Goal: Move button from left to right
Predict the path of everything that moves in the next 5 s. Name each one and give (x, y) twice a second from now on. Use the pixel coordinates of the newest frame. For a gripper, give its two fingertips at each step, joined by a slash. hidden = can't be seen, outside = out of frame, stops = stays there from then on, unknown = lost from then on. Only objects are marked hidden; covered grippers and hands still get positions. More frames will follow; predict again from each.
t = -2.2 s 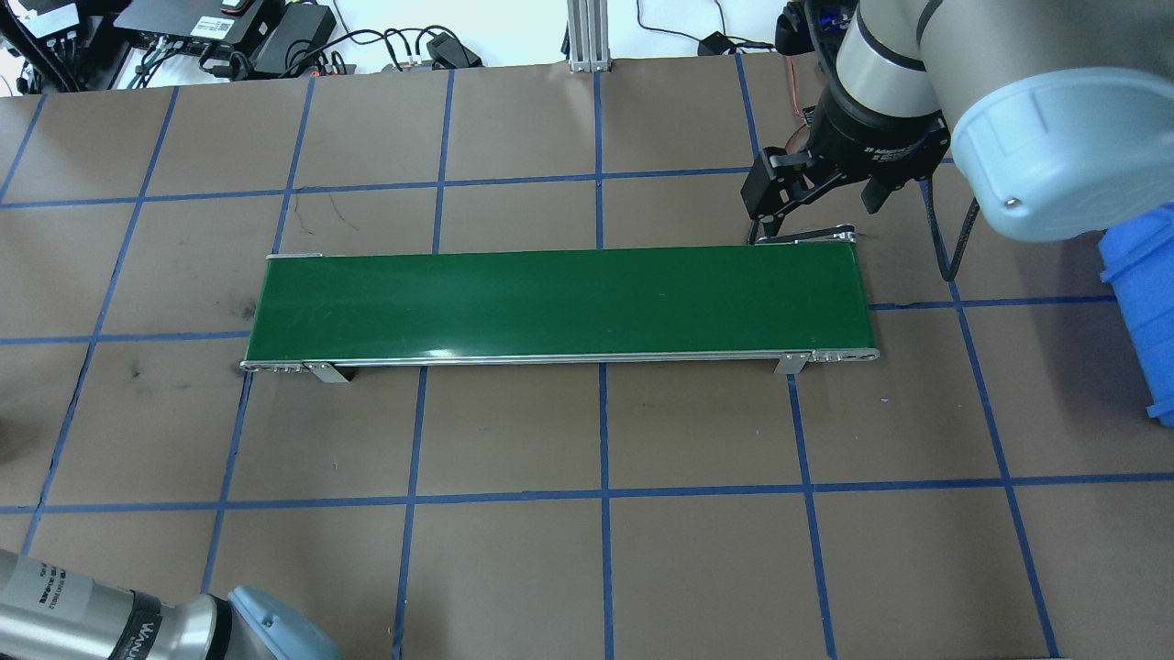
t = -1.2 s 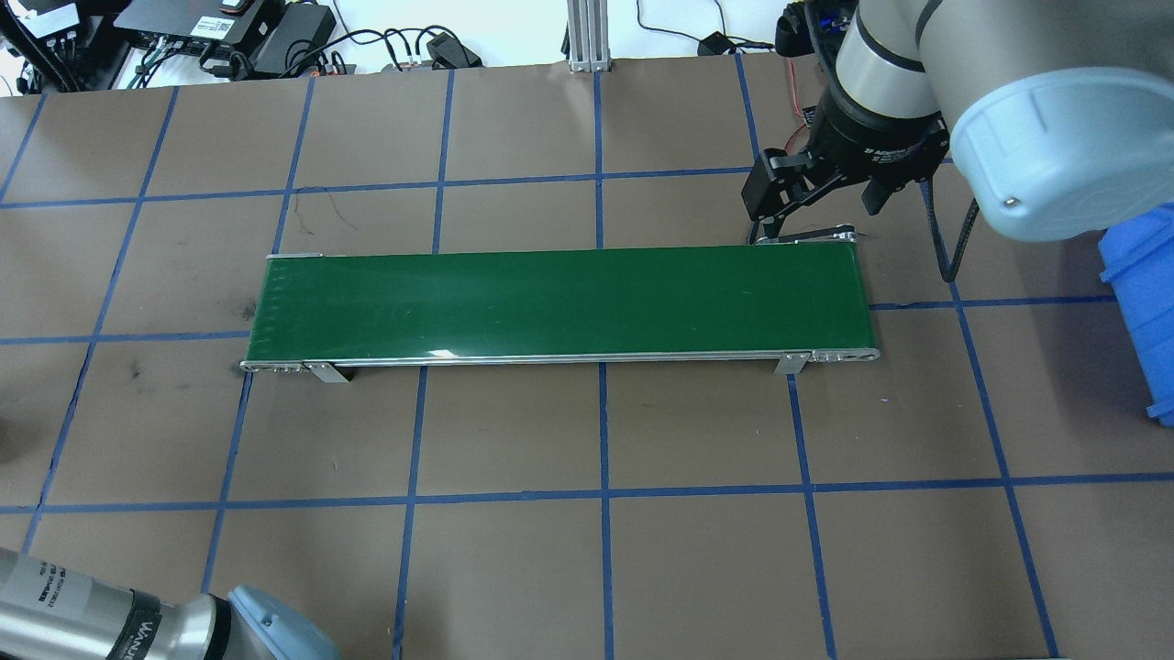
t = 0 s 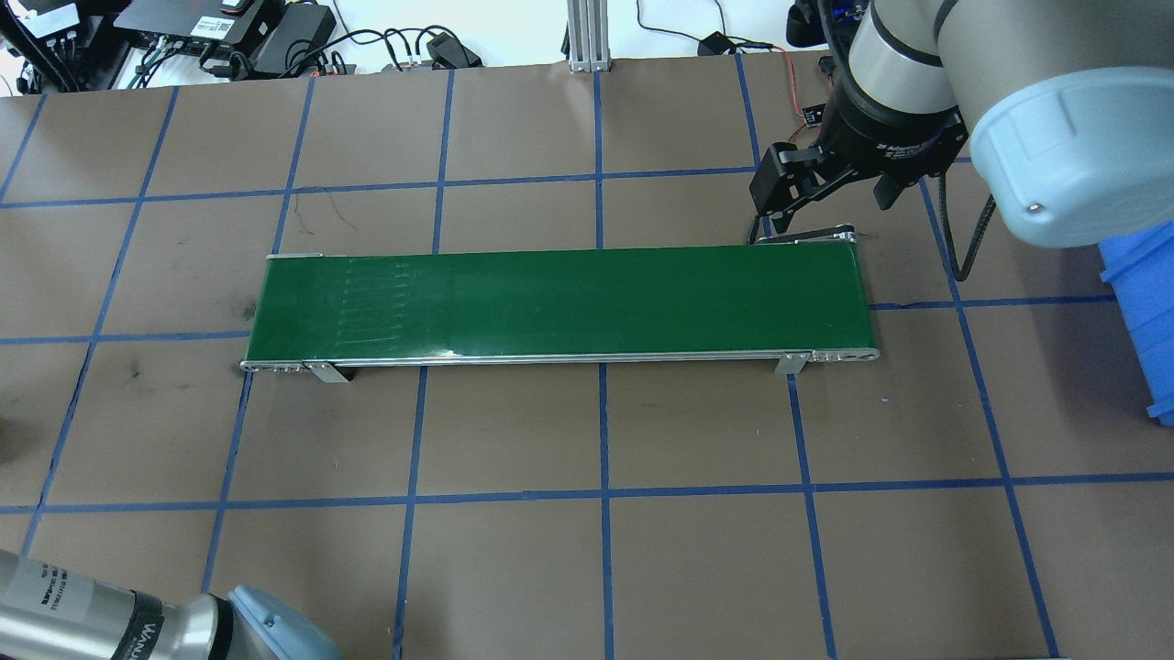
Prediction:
green push button with white and orange base: hidden hidden hidden (13, 266) (91, 263) (216, 279) (269, 301) (279, 309) (287, 314) (317, 315) (364, 314)
left gripper: outside outside outside (2, 282)/(31, 255) (86, 283)/(114, 256) (220, 294)/(239, 267) (273, 314)/(283, 287) (283, 322)/(294, 294) (283, 329)/(297, 294) (275, 339)/(297, 283) (256, 342)/(293, 277)
right gripper: (778, 231)/(882, 207) (778, 233)/(882, 209) (779, 235)/(884, 210) (781, 239)/(885, 214) (781, 243)/(886, 219) (780, 246)/(883, 222) (779, 250)/(880, 226) (776, 256)/(879, 232) (776, 257)/(877, 234) (775, 257)/(873, 235) (761, 251)/(852, 231)

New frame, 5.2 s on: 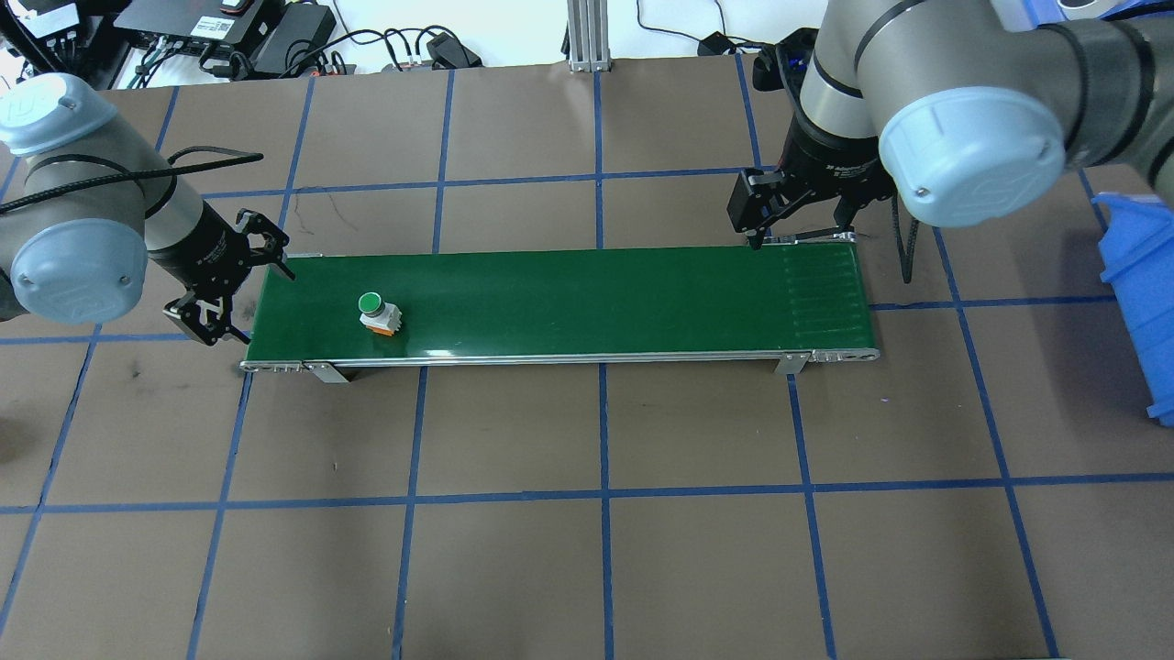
green push button with white and orange base: (380, 313) (402, 313) (450, 312) (518, 311) (568, 310) (617, 308) (663, 307) (708, 306) (750, 305) (789, 284) (904, 233)
left gripper: (248, 341)/(292, 277) (210, 323)/(275, 268) (173, 220)/(266, 176) (128, 163)/(245, 124) (110, 157)/(231, 120) (108, 156)/(229, 119) stops
right gripper: (754, 247)/(842, 229) (741, 249)/(822, 233) (730, 257)/(803, 254) (734, 258)/(803, 265) (725, 257)/(797, 271) (702, 258)/(775, 280) (685, 268)/(758, 292) (671, 279)/(743, 303) (713, 305)/(768, 317) (767, 296)/(806, 299) (879, 252)/(922, 249)

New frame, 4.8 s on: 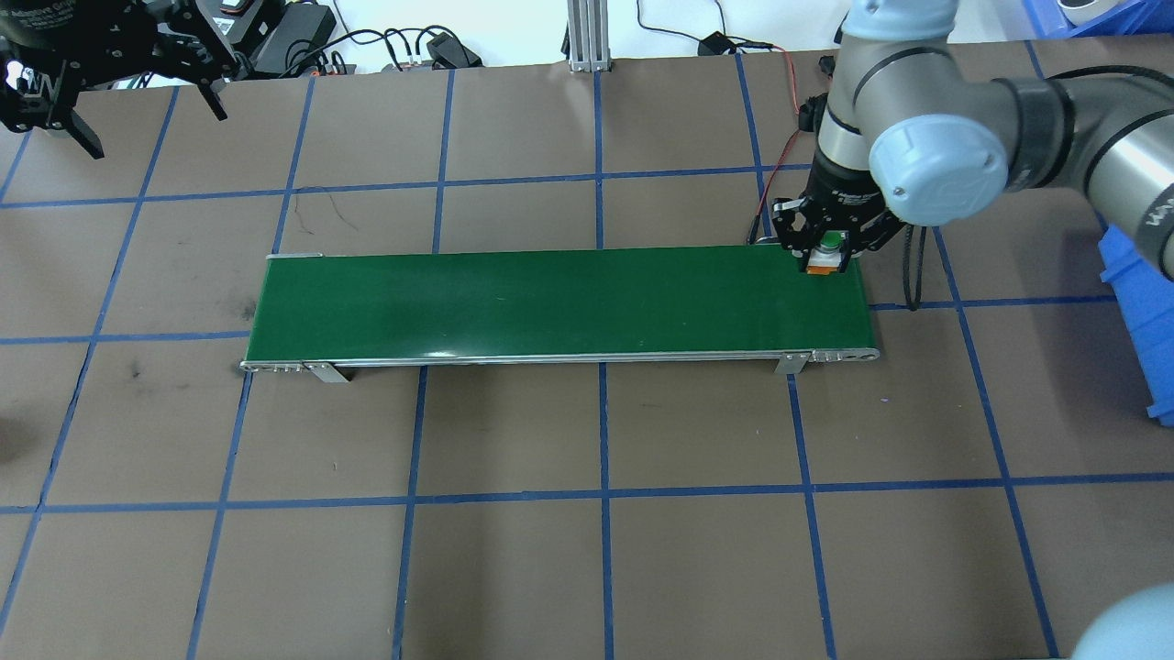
green push button with white and orange base: (825, 253) (969, 216) hidden hidden hidden hidden hidden hidden hidden hidden hidden
right gripper: (803, 268)/(844, 268) (991, 239)/(1035, 232) (1130, 242)/(1172, 229) outside outside outside outside outside outside outside (1069, 246)/(1170, 202)

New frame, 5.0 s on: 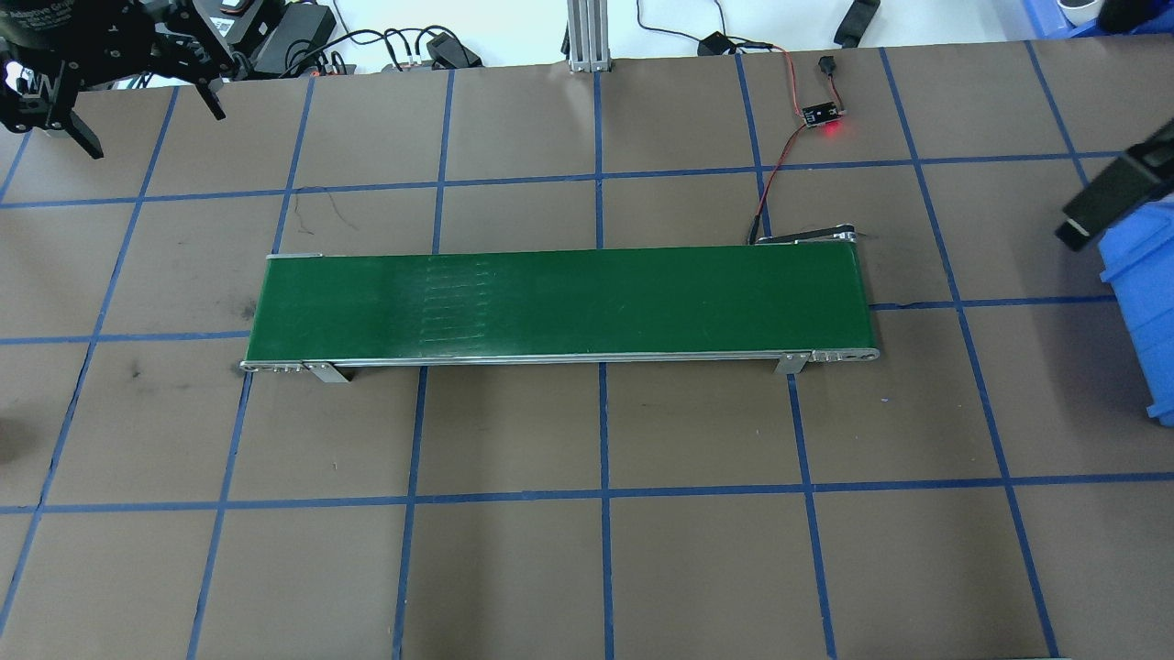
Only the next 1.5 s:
right gripper: (1069, 246)/(1170, 202) (876, 256)/(987, 213) (819, 258)/(933, 223) (820, 238)/(937, 207)

